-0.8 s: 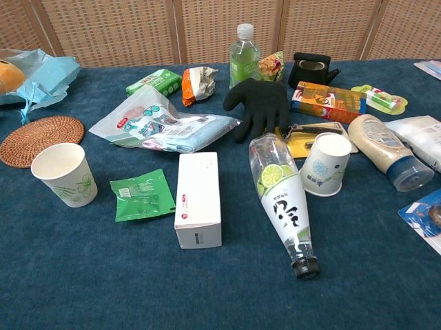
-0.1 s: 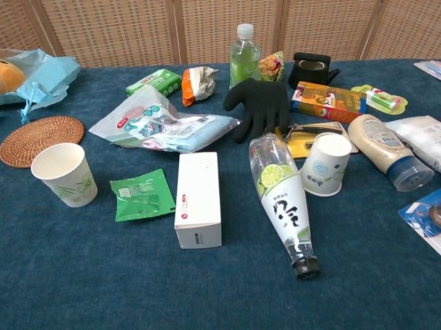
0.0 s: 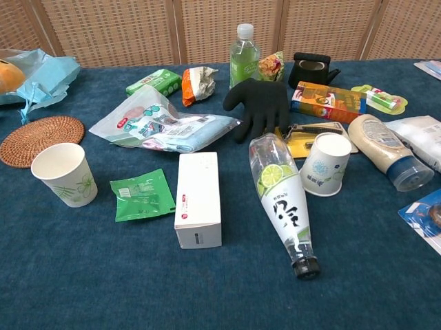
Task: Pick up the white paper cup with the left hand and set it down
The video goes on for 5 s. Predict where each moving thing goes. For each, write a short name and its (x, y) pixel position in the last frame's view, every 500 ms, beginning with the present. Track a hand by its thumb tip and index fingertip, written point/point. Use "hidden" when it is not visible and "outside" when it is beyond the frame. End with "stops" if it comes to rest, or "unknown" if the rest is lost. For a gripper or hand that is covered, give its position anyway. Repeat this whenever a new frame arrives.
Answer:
white paper cup with green leaf print: (66, 175) (66, 175) (66, 175) (66, 175) (65, 176) (48, 159) (43, 151) (46, 164) (62, 157) (76, 148) (76, 150)
left five-fingered robot hand: outside outside (18, 189)/(63, 129) (37, 187)/(78, 131) (58, 182)/(92, 142) (48, 160)/(81, 134) (40, 155)/(80, 140) (42, 169)/(83, 160) (42, 160)/(86, 137) (33, 150)/(76, 111) (3, 161)/(37, 116)

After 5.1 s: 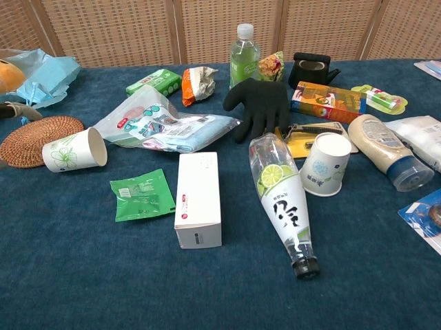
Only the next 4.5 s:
white paper cup with green leaf print: (76, 150) (76, 150) (77, 153) (64, 129) (50, 121) (50, 137) (52, 151) (84, 165) stops
left five-fingered robot hand: (6, 164)/(42, 118) (35, 167)/(65, 124) (54, 168)/(76, 133) (45, 139)/(69, 111) (28, 124)/(62, 106) (27, 131)/(68, 122) (30, 144)/(76, 137) (37, 148)/(107, 132) (28, 126)/(90, 96) outside

